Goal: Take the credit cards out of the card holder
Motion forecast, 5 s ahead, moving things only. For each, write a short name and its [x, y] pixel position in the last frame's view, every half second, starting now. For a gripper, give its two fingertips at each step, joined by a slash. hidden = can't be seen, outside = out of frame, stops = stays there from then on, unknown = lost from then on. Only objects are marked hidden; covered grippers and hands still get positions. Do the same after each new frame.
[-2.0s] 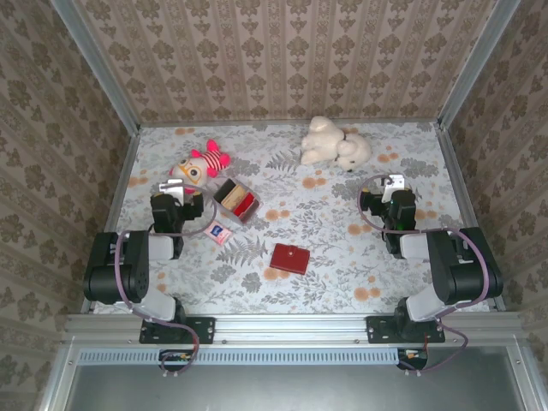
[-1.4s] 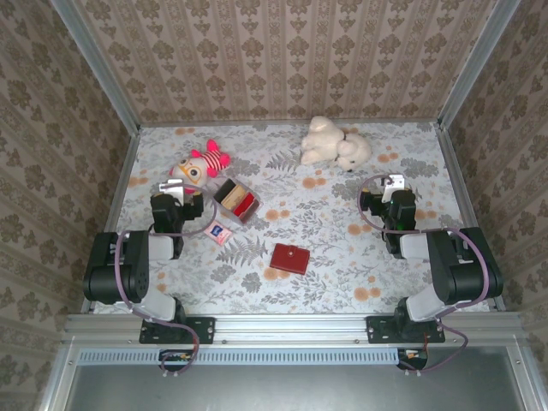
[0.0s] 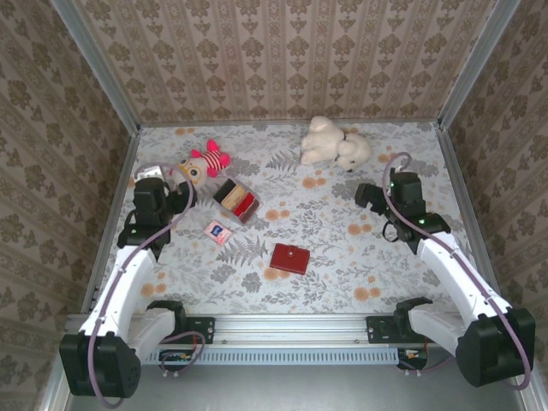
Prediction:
red card holder: [289, 259] [289, 259] [289, 259] [291, 257] [315, 247] [321, 243] [315, 244] [313, 244] [313, 244] [312, 242] [309, 236]
robot's left gripper: [153, 196]/[185, 186] [155, 207]/[186, 197] [154, 209]/[185, 199] [155, 211]/[186, 201] [157, 212]/[188, 202] [186, 211]/[213, 202] [265, 228]/[285, 224] [289, 239]/[301, 235] [295, 246]/[306, 242] [302, 244]/[307, 241] [302, 236]/[303, 235]
robot's right gripper: [363, 190]/[393, 199] [308, 240]/[333, 234] [281, 253]/[296, 239] [287, 255]/[302, 241] [319, 238]/[338, 235] [322, 244]/[340, 247] [316, 243]/[332, 246] [318, 243]/[328, 245] [318, 245]/[326, 246] [318, 246]/[325, 248] [320, 228]/[332, 229]

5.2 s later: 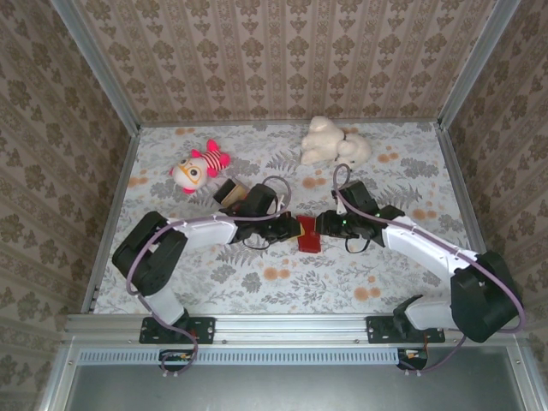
red card holder: [308, 234] [309, 236] [307, 237] [303, 236] [302, 233] [299, 238] [298, 240] [299, 239] [301, 238] stops
robot's left gripper: [300, 233]/[301, 233] [301, 235]/[302, 235] [300, 236]/[301, 236] [297, 236]/[298, 236] [294, 232]/[295, 232] [293, 237]/[293, 237] [290, 240]/[291, 239] [275, 241]/[289, 238] [251, 220]/[275, 214] [247, 221]/[272, 215] [267, 226]/[288, 222]
robot's right gripper: [318, 226]/[328, 228] [310, 232]/[317, 234] [308, 236]/[316, 237] [311, 235]/[317, 236] [318, 235]/[326, 236] [314, 239]/[321, 241] [310, 241]/[314, 242] [317, 235]/[317, 235] [311, 224]/[312, 224] [309, 225]/[309, 225] [330, 228]/[330, 228]

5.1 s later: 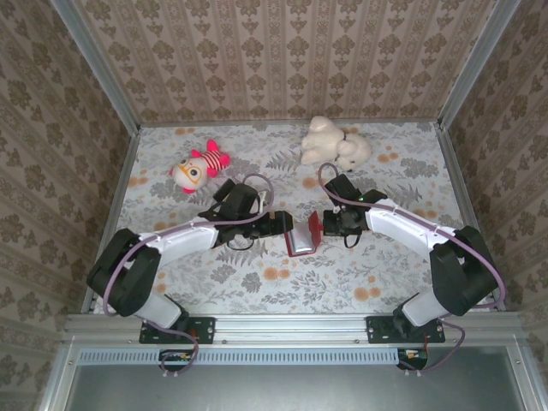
red card holder: [303, 236] [304, 236] [306, 236] [301, 236] [288, 238] [291, 239] stops
black credit card: hidden hidden hidden [296, 239] [282, 240] stops
robot's left gripper: [272, 229]/[291, 225] [286, 229]/[300, 225] [290, 229]/[303, 225] [297, 229]/[300, 228] [295, 230]/[303, 228] [305, 238]/[313, 236] [304, 238]/[310, 236] [304, 237]/[305, 237] [278, 227]/[283, 225] [269, 234]/[273, 233] [271, 235]/[274, 234]
robot's right gripper: [332, 230]/[332, 230] [333, 232]/[333, 232] [333, 233]/[333, 233] [322, 237]/[322, 237] [310, 240]/[310, 240] [319, 238]/[322, 239] [321, 225]/[326, 226] [309, 238]/[310, 238] [310, 238]/[311, 238] [293, 238]/[296, 239] [293, 236]/[296, 237]

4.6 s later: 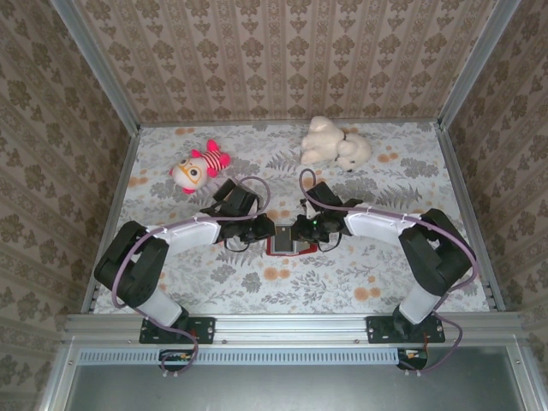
red card holder: [292, 240] [293, 240] [294, 240] [295, 240] [296, 241] [298, 241] [300, 241] [302, 242] [302, 242] [302, 242] [306, 241]
black credit card: [283, 239] [284, 239] [285, 239] [287, 240] [287, 240] [289, 240] [294, 240] [296, 241] [296, 242] [296, 242] [301, 241]
robot's left gripper: [270, 233]/[273, 232] [271, 237]/[274, 237] [273, 240]/[276, 239] [274, 240]/[276, 239] [275, 239]/[276, 239] [273, 240]/[278, 239] [269, 234]/[273, 233] [283, 236]/[284, 236] stops
robot's right gripper: [293, 237]/[296, 238] [292, 234]/[296, 235] [293, 237]/[296, 237] [295, 237]/[297, 238] [294, 238]/[297, 239] [295, 238]/[296, 239] [304, 238]/[305, 238] [304, 240]/[306, 240] [305, 240]/[306, 240] [303, 239]/[309, 240] [303, 239]/[305, 239]

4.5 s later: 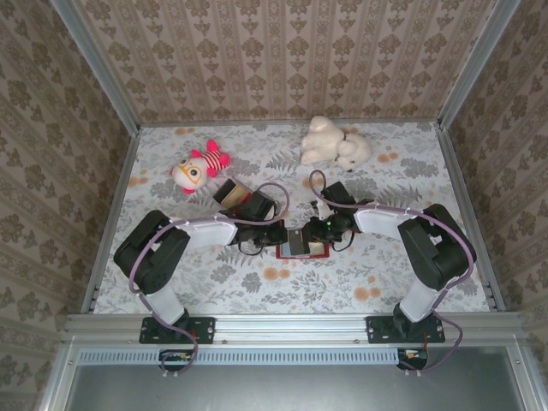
black credit card: [296, 242] [301, 241] [305, 239] [307, 239] [307, 242] stops
robot's left gripper: [285, 239]/[285, 239] [285, 239]/[285, 239] [283, 241]/[283, 241] [290, 234]/[290, 234] [297, 238]/[297, 238] stops
robot's right gripper: [303, 239]/[309, 240] [303, 239]/[305, 239] [313, 235]/[313, 235] [314, 236]/[314, 237] [314, 240]/[317, 241] [315, 242]/[318, 243] [316, 239]/[320, 240] [315, 243]/[319, 244] [316, 242]/[317, 243] [317, 243]/[317, 243] [322, 242]/[323, 242]

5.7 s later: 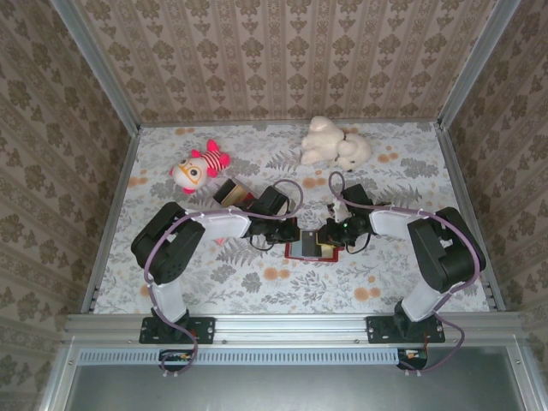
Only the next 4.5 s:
black credit card: [311, 244] [316, 242] [318, 242] [317, 242] [315, 243] [314, 243] [318, 241] [315, 231] [310, 218] [306, 208]
robot's left gripper: [297, 239]/[297, 239] [297, 238]/[297, 238] [296, 238]/[297, 238] [296, 238]/[296, 238] [295, 238]/[295, 238] [295, 238]/[295, 238] [295, 238]/[295, 238] [289, 236]/[296, 235] [286, 217]/[299, 212] [298, 208]/[302, 205]
robot's right gripper: [317, 242]/[319, 243] [324, 240]/[324, 240] [325, 239]/[325, 239] [325, 238]/[325, 238] [322, 240]/[326, 241] [318, 241]/[322, 243] [321, 239]/[321, 239] [331, 228]/[331, 228] [317, 212]/[318, 212] [313, 206]/[313, 206]

